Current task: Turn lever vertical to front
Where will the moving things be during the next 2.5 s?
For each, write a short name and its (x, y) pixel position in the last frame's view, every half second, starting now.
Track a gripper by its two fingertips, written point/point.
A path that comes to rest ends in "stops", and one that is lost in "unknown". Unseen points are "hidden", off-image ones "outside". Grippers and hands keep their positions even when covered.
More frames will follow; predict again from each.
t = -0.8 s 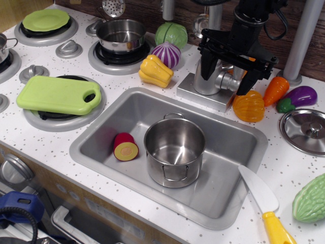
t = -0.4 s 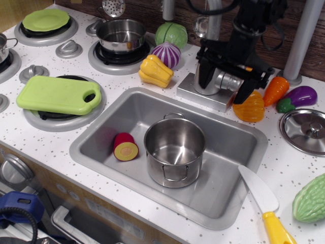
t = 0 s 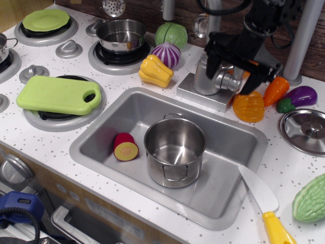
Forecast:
silver faucet lever: (238, 69) (238, 69) (238, 69) (237, 71) (232, 84) (229, 93)
black robot gripper: (209, 79)/(244, 94) (215, 69)/(248, 84) (220, 60)/(251, 75) (225, 69)/(246, 78) (218, 91)/(237, 98) (215, 102)/(234, 108)

